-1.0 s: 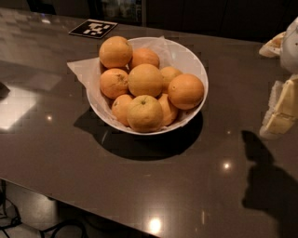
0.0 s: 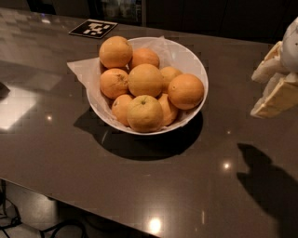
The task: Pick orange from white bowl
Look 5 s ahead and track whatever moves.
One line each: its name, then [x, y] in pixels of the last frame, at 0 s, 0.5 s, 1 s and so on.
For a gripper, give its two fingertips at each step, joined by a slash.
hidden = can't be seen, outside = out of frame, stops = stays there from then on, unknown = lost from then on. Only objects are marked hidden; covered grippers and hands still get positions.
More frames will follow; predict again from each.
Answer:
robot gripper: [252, 114]/[253, 78] [252, 100]/[252, 91] [252, 97]/[252, 94] [252, 97]/[252, 94] [257, 110]/[255, 80] [263, 129]/[259, 59] [253, 133]/[251, 52] [232, 126]/[230, 49] [215, 115]/[213, 44] [207, 110]/[206, 49] [200, 107]/[201, 53]

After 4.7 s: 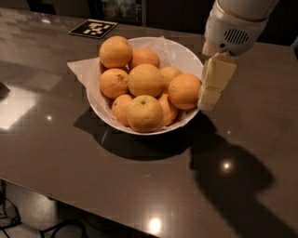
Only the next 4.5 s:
orange: [186, 92] [186, 92] [186, 92] [186, 92] [186, 92] [186, 92] [186, 90] [187, 88] [192, 84] [192, 85]
robot gripper: [204, 108]/[203, 51] [199, 106]/[199, 54] [193, 104]/[195, 57] [189, 108]/[191, 64] [188, 113]/[190, 71] [187, 111]/[190, 78] [187, 109]/[190, 79] [189, 108]/[191, 76] [193, 106]/[196, 72] [193, 108]/[196, 73]

